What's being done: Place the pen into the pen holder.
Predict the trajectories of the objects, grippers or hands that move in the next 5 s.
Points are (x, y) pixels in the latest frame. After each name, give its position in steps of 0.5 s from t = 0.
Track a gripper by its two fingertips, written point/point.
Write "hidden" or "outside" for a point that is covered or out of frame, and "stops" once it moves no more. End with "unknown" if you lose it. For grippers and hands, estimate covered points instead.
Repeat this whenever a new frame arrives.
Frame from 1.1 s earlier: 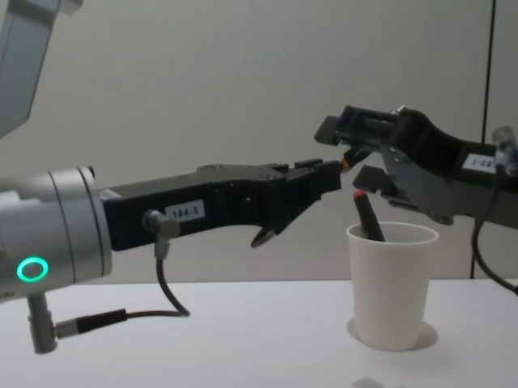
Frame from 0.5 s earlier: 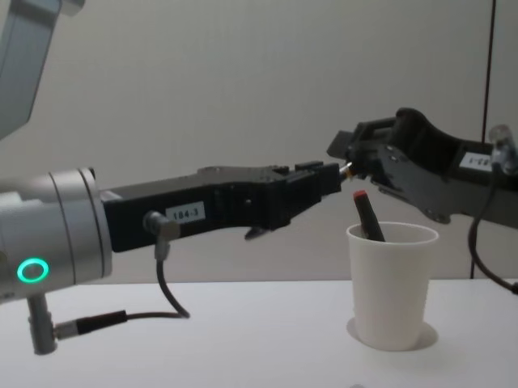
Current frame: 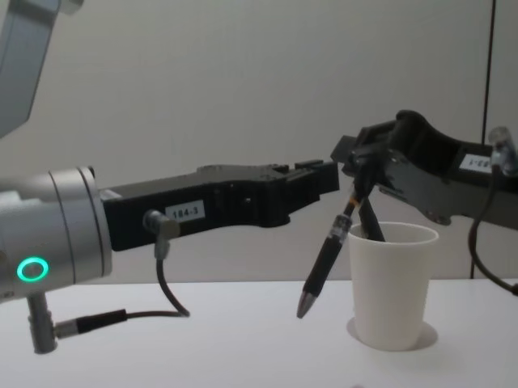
black ballpoint pen: (346, 219) (346, 219) (346, 219) (354, 213) (392, 181) (431, 125) (439, 116) (438, 118) (427, 142) (401, 199) (378, 257)
left gripper: (333, 177)/(321, 172) (336, 177)/(320, 172) (357, 178)/(309, 170) (369, 180)/(297, 170) stops
right gripper: (338, 150)/(348, 162) (338, 150)/(348, 162) (338, 149)/(348, 162) (346, 144)/(356, 157) (381, 113)/(394, 124) (418, 63)/(436, 68) (422, 60)/(438, 65) (418, 68)/(430, 76) (404, 96)/(414, 105) (378, 138)/(398, 141) (359, 159)/(404, 150)

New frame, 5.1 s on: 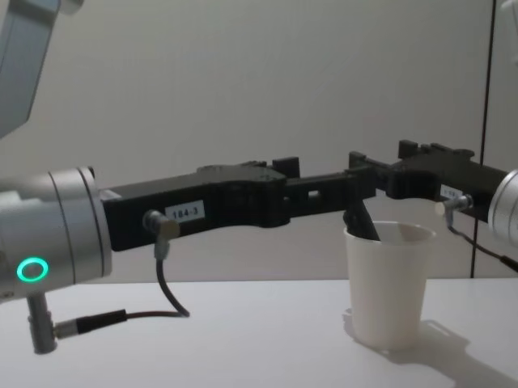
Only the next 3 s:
left gripper: (371, 180)/(294, 169) (371, 180)/(294, 169) (367, 183)/(291, 171) (332, 194)/(257, 177) (298, 203)/(223, 181) (265, 203)/(190, 175) (260, 201)/(184, 173)
right gripper: (355, 163)/(405, 151) (365, 148)/(431, 136) (386, 140)/(453, 130) (415, 175)/(486, 164) (440, 205)/(513, 194) (448, 214)/(516, 204) (447, 214)/(516, 203)

